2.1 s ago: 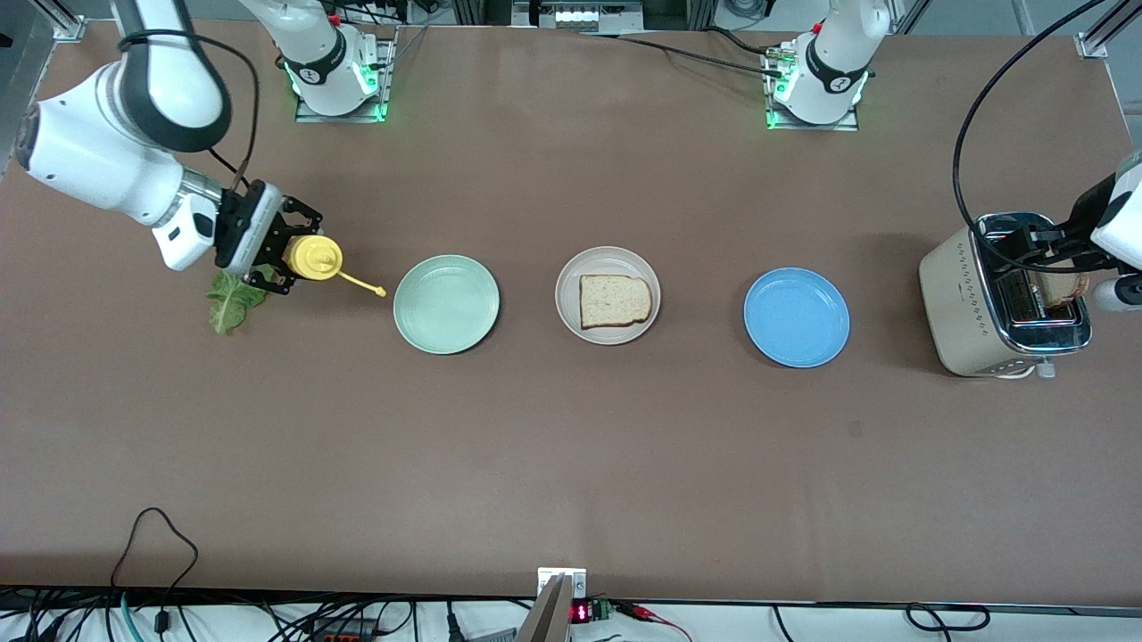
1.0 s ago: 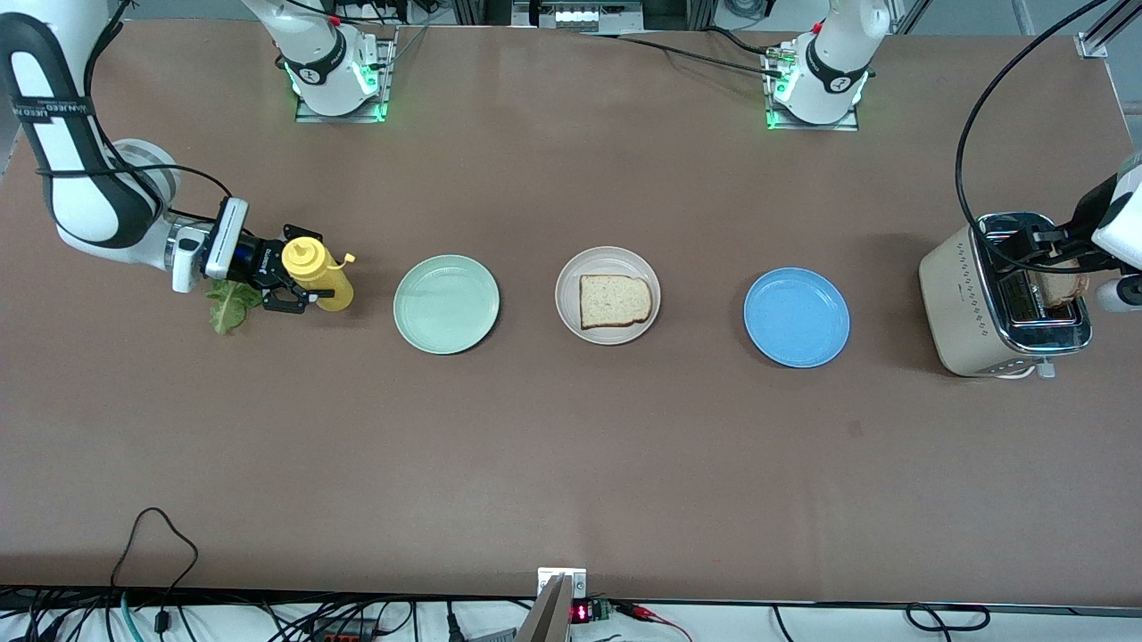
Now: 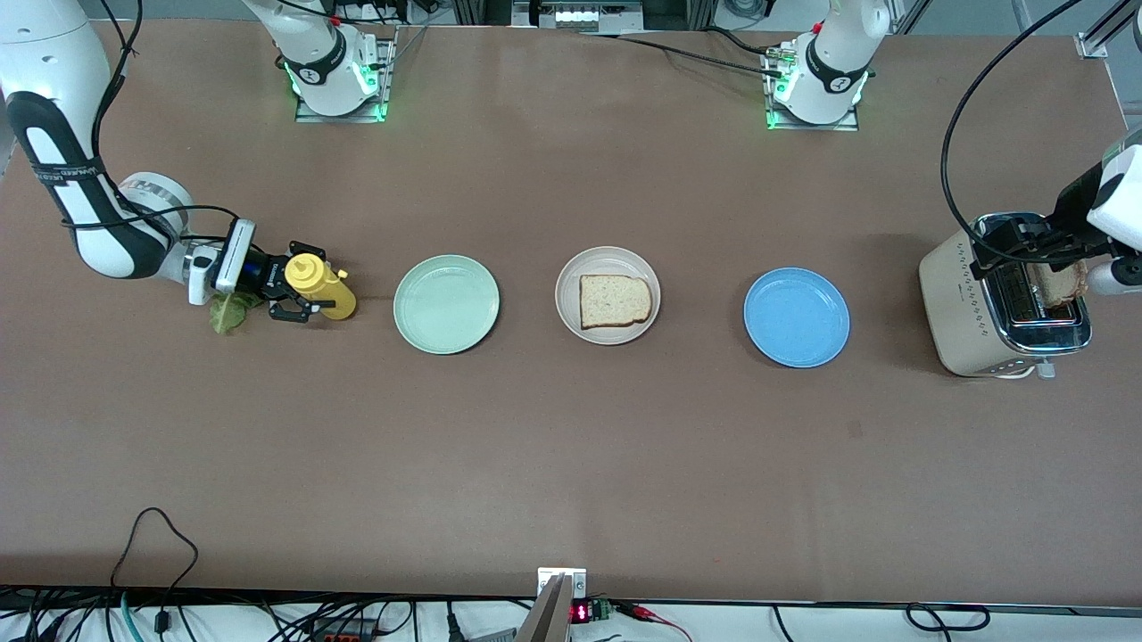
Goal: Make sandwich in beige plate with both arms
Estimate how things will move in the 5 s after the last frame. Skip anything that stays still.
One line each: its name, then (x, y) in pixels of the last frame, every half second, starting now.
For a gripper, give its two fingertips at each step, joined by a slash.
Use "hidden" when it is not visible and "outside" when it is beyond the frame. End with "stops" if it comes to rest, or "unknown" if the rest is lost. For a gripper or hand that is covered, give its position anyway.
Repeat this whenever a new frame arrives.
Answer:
robot's right gripper: (339, 304)/(345, 280) (337, 305)/(343, 282) (333, 309)/(342, 278) (327, 312)/(337, 275) (309, 315)/(324, 271) (278, 303)/(293, 260) (248, 296)/(264, 252) (182, 289)/(201, 243) (134, 289)/(167, 256) (108, 279)/(156, 269) (121, 273)/(167, 290)

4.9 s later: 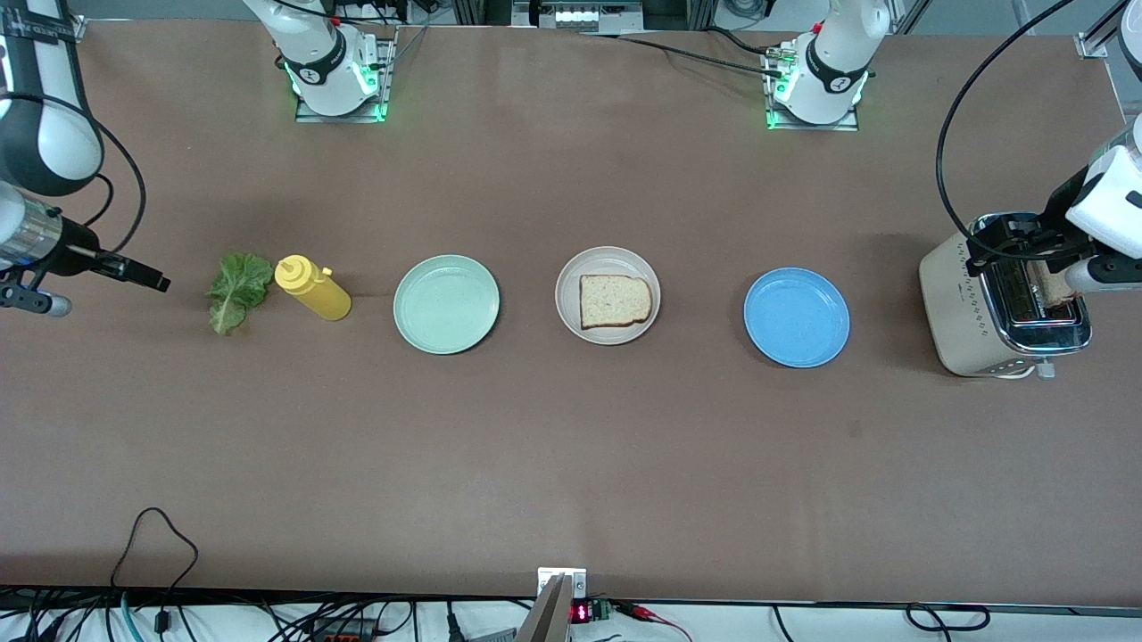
green lettuce leaf: (237, 291) (237, 291) (237, 291) (238, 290) (239, 289) (238, 289) (235, 289) (220, 286) (180, 253) (166, 204) (257, 211)
robot's right gripper: (119, 273)/(165, 287) (134, 284)/(179, 301) (164, 299)/(210, 312) (195, 299)/(238, 311) (198, 304)/(240, 314) (212, 306)/(240, 312) (227, 310)/(230, 310) (194, 315)/(196, 315) (141, 287)/(144, 287) (141, 240)/(144, 240) (241, 245)/(244, 246)

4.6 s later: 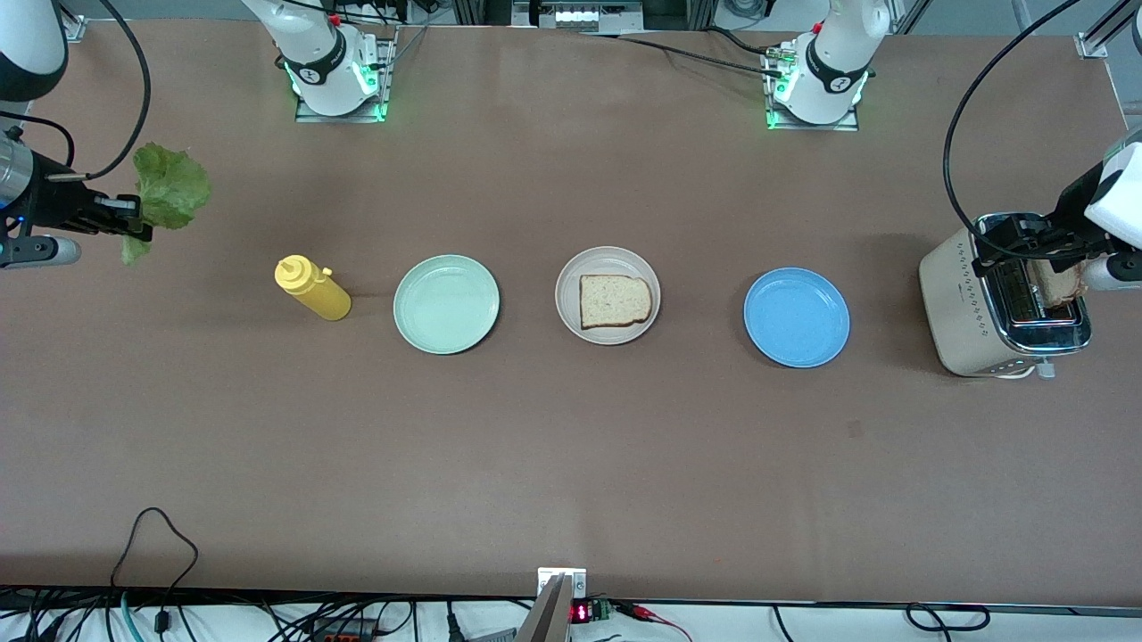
green lettuce leaf: (166, 193) (282, 216) (398, 239) (475, 268) (549, 287) (601, 292) (619, 298) (630, 299) (636, 296) (629, 296) (620, 296)
robot's right gripper: (145, 236)/(148, 235) (281, 251)/(284, 251) (368, 273)/(370, 274) (440, 295)/(442, 297) (511, 298)/(512, 300) (565, 300)/(566, 302) (585, 306)/(587, 308) (598, 309)/(599, 311) (605, 303)/(607, 305) (589, 301)/(606, 323) (574, 300)/(599, 333)

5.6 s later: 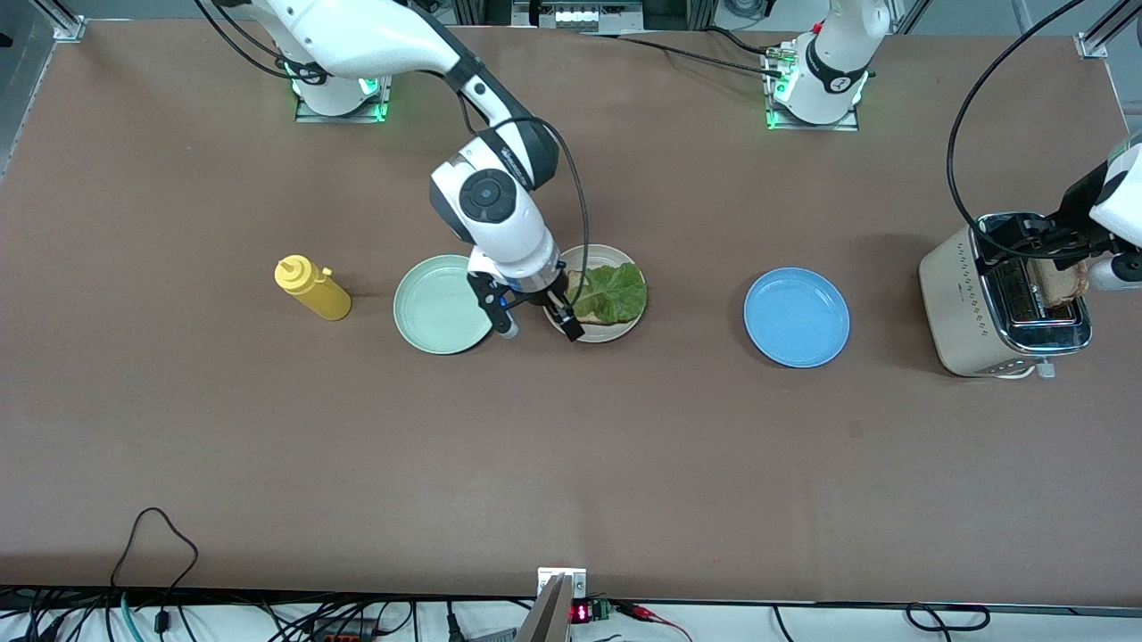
robot's left gripper: (981, 268)/(1052, 264) (958, 273)/(1026, 271) (957, 284)/(1023, 280) (1003, 282)/(1067, 277) (1037, 280)/(1098, 279) (1065, 278)/(1121, 281) (1065, 272)/(1116, 278) (1052, 271)/(1101, 277) (1045, 274)/(1080, 279) (1051, 277)/(1062, 278) (1073, 265)/(1079, 266)
robot's right gripper: (549, 297)/(573, 334) (515, 297)/(540, 336) (392, 301)/(432, 334) (242, 275)/(298, 285) (84, 219)/(159, 216) (76, 217)/(150, 215) (89, 220)/(160, 218) (78, 215)/(149, 214) (70, 212)/(140, 212) stops

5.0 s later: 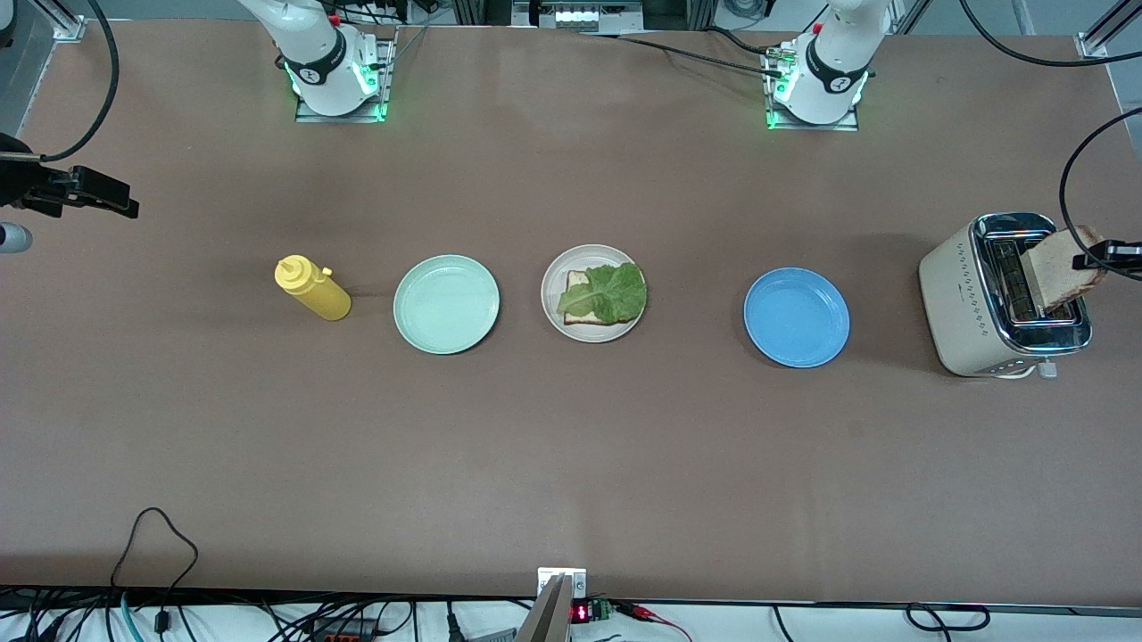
bread slice: (1058, 269) (1053, 253) (963, 257) (885, 271) (752, 293) (641, 303) (615, 290) stops
robot's left gripper: (1075, 263)/(1081, 264) (1077, 245)/(1083, 247) (985, 246)/(991, 249) (902, 258)/(908, 262) (765, 285)/(770, 288) (658, 299)/(662, 300) (636, 287)/(638, 288) (634, 287)/(635, 289) stops
robot's right gripper: (63, 210)/(133, 211) (63, 209)/(133, 210) (55, 210)/(125, 212) (55, 223)/(126, 224) (45, 253)/(118, 255) (56, 265)/(127, 267) stops

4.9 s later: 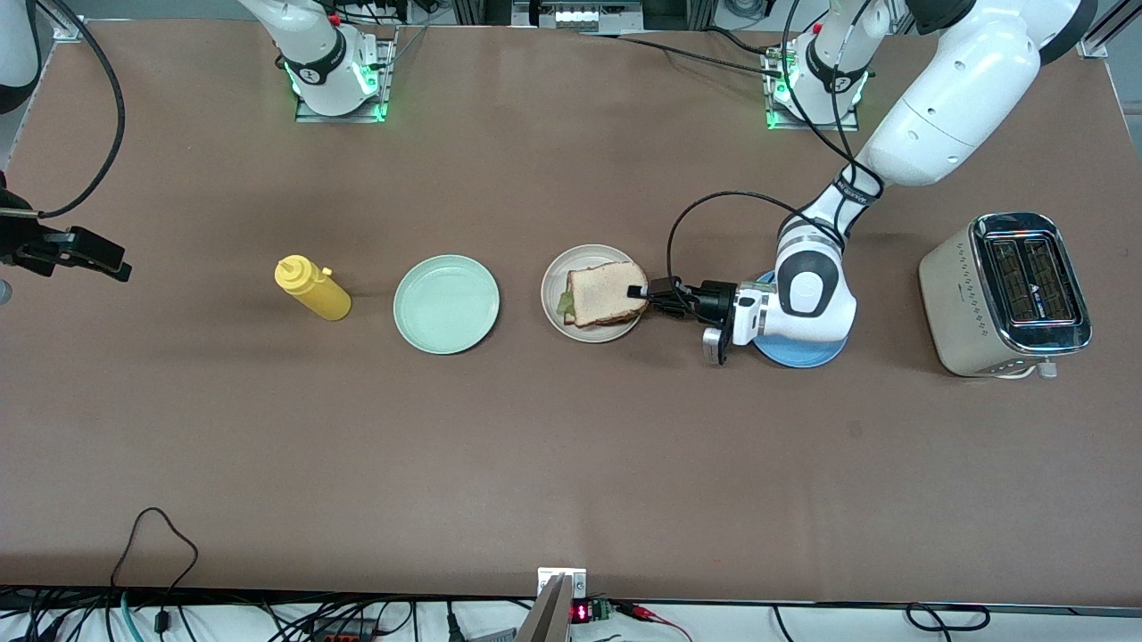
robot's left gripper: (627, 292)/(628, 294) (629, 297)/(630, 299) (625, 291)/(629, 300) (632, 289)/(641, 311) (674, 286)/(680, 307) (738, 271)/(746, 295) (820, 271)/(847, 294) (904, 295)/(956, 306) (962, 311)/(1031, 314) (1010, 275)/(1083, 273) (983, 256)/(1055, 253)

